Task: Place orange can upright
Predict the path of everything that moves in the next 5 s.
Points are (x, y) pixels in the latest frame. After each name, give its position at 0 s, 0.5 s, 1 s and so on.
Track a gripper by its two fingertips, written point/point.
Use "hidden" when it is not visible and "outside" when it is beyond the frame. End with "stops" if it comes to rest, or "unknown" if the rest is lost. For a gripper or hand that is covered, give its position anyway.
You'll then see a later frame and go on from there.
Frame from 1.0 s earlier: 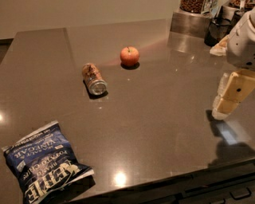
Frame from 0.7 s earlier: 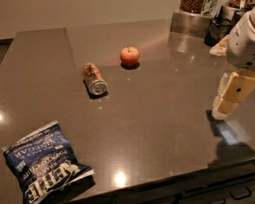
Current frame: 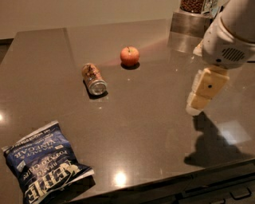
robot gripper: (192, 112)/(195, 53) (170, 107)/(180, 51) (148, 101)/(166, 50) (143, 100)/(162, 49) (128, 94)/(151, 48) (102, 89)/(134, 50) (76, 86)/(120, 55) (66, 85)/(111, 58) (56, 84)/(102, 61) (61, 83)/(105, 62) (69, 83)/(106, 66)

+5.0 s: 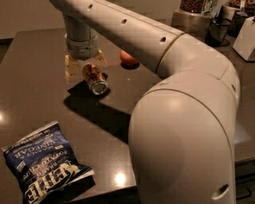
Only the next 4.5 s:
orange can: (95, 79) (94, 80) (94, 76) (97, 73) (101, 71) (107, 70) (111, 70) (116, 71) (118, 73) (119, 74)
robot gripper: (69, 83)/(106, 66) (79, 80)/(99, 69) (78, 75)/(98, 65) (78, 68)/(97, 59) (83, 62)/(100, 54) (91, 59)/(105, 52) (97, 61)/(112, 53) (103, 63)/(119, 54) (106, 65)/(122, 55) (108, 68)/(125, 57)

